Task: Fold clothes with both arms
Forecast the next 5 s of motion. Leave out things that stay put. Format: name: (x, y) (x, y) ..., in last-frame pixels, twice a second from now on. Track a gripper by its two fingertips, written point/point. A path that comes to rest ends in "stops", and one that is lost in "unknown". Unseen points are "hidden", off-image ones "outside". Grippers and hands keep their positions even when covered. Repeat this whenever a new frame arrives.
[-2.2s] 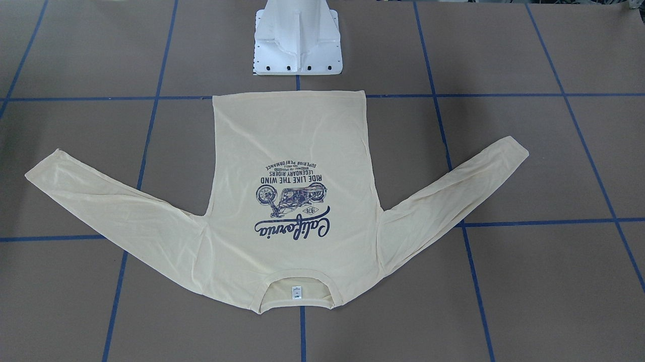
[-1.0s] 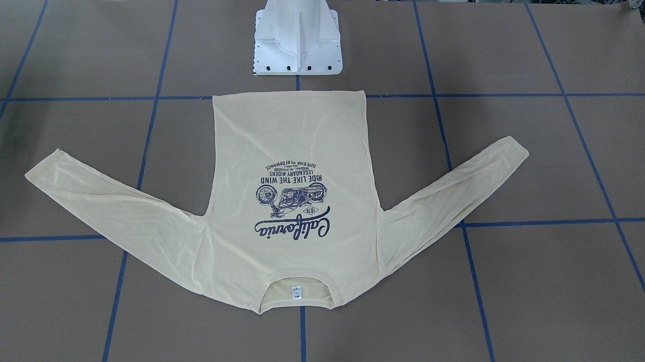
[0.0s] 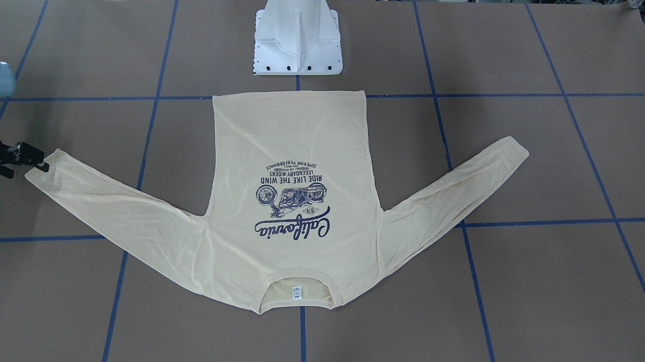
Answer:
cream long-sleeve printed shirt: (286, 208) (286, 208) (286, 208) (288, 208) (296, 209) (304, 209) (308, 209) stops
robot's left gripper: outside outside outside outside outside outside outside/(634, 122) (618, 145)/(582, 132) (569, 154)/(539, 145) (553, 157)/(527, 149) (540, 158)/(526, 153)
robot's right gripper: (48, 172)/(17, 176) (41, 175)/(25, 177) (37, 172)/(34, 173) (42, 168)/(42, 168) (111, 177)/(110, 177) (256, 207)/(255, 207) (363, 211)/(362, 211) (405, 214)/(394, 213) (431, 213)/(389, 210) (373, 220)/(330, 215) (350, 221)/(309, 216)

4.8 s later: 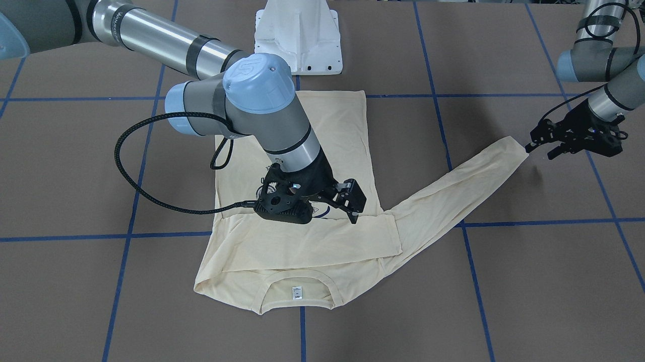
cream long-sleeve printed shirt: (311, 207) (311, 207) (311, 207) (311, 207) (310, 207) (308, 208) (306, 208) (298, 206) stops
robot's left gripper: (548, 158)/(527, 152) (535, 157)/(522, 153) (532, 157)/(519, 153) (531, 158)/(519, 154) (523, 156)/(522, 155) (490, 143)/(490, 143) (404, 172)/(404, 172) (296, 214)/(296, 214) (219, 223)/(219, 223) (203, 225)/(203, 225) (215, 227)/(184, 227)
robot's right gripper: (354, 220)/(312, 215) (347, 222)/(307, 217) (344, 221)/(303, 216) (342, 222)/(302, 217) (340, 222)/(300, 216) (267, 215)/(231, 211) (123, 221)/(88, 218) (22, 215)/outside (4, 214)/outside (3, 216)/outside (14, 217)/outside

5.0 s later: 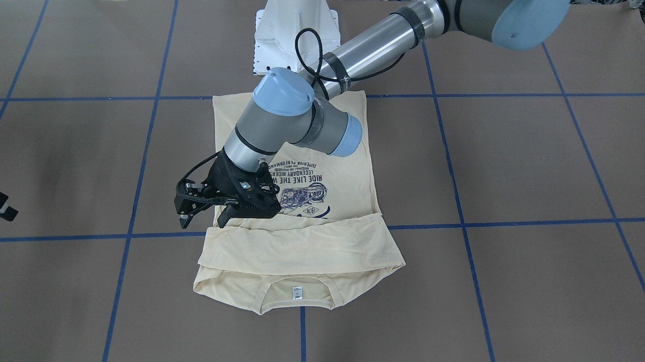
robot's left gripper: (218, 228)/(184, 228) (286, 220)/(250, 219) (390, 211)/(357, 204) (432, 203)/(401, 194) (439, 200)/(409, 191) (439, 199)/(408, 191) (438, 199)/(407, 191) (437, 199)/(406, 190) (418, 182)/(390, 178) (391, 123)/(368, 123) (372, 101)/(356, 104)
robot's right gripper: (19, 216)/outside (116, 184)/(86, 178) (210, 136)/(185, 127) (233, 106)/(211, 96) (231, 106)/(212, 95) (228, 105)/(211, 96) (221, 106)/(209, 99) (216, 102)/(215, 102) (217, 96)/(217, 96) stops

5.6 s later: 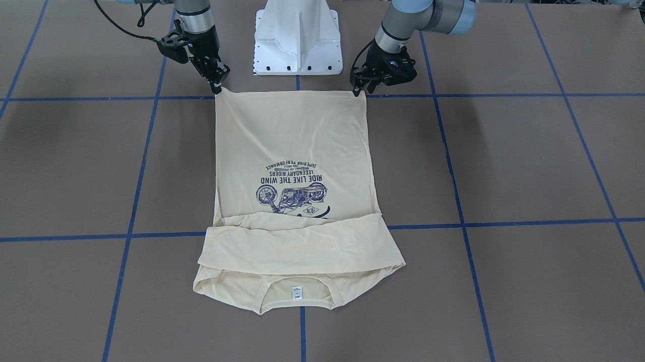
cream long-sleeve printed shirt: (295, 205) (295, 202) (294, 198) (293, 196) (293, 199) (295, 216) (296, 232) stops
robot's left gripper: (368, 94)/(354, 97) (366, 95)/(356, 97) (359, 91)/(359, 91) (356, 63)/(356, 63) (367, 91)/(367, 91) (387, 171)/(387, 171) (399, 204)/(399, 204) (399, 242)/(399, 242) (397, 264)/(397, 264) (395, 267)/(395, 267) (405, 266)/(394, 269)
robot's right gripper: (217, 93)/(217, 93) (217, 93)/(217, 93) (218, 91)/(218, 91) (211, 80)/(211, 80) (211, 103)/(211, 102) (200, 163)/(199, 163) (188, 225)/(187, 224) (196, 271)/(195, 271) (199, 278)/(198, 278) (202, 282)/(201, 281) (216, 288)/(198, 280)

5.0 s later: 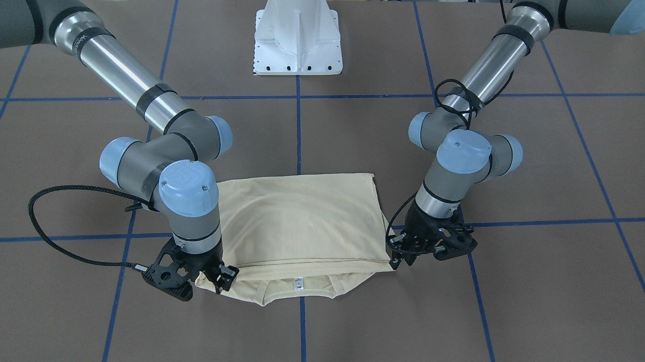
cream long-sleeve printed shirt: (296, 236) (296, 236) (296, 236) (295, 234) (286, 219) (277, 205) (269, 185) (261, 161) (254, 142) stops
robot's left gripper: (406, 265)/(393, 268) (418, 251)/(404, 253) (424, 246)/(410, 248) (429, 244)/(414, 247) (432, 244)/(417, 246) (427, 241)/(413, 242) (409, 218)/(396, 220) (385, 178)/(372, 180) (355, 147)/(342, 151) (340, 135)/(327, 139) (342, 139)/(330, 142)
robot's right gripper: (218, 289)/(197, 279) (221, 247)/(190, 231) (219, 200)/(196, 184) (221, 195)/(205, 181) (217, 189)/(214, 187) (210, 154)/(209, 153) (224, 76)/(223, 76) (231, 45)/(221, 40) (229, 101)/(202, 87) (212, 136)/(182, 121) (209, 139)/(180, 124)

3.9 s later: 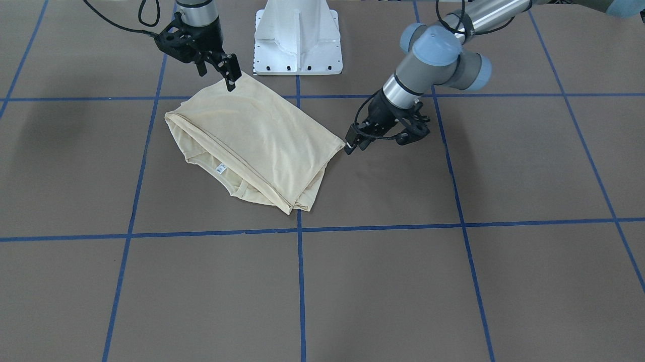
cream long-sleeve printed shirt: (254, 142) (254, 142) (254, 142) (254, 142) (254, 142) (271, 157) (305, 187) (310, 192) stops
robot's left gripper: (360, 151)/(347, 155) (341, 135)/(327, 139) (341, 138)/(329, 142) (343, 143)/(332, 147) (337, 148)/(337, 148) (356, 201)/(356, 201) (385, 261)/(376, 264) (411, 245)/(397, 248) stops
robot's right gripper: (230, 90)/(205, 76) (213, 135)/(184, 119) (210, 139)/(180, 124) (209, 139)/(179, 124) (208, 140)/(179, 124) (208, 140)/(178, 125) (225, 134)/(195, 119) (262, 120)/(239, 104) (277, 126)/(258, 110) stops

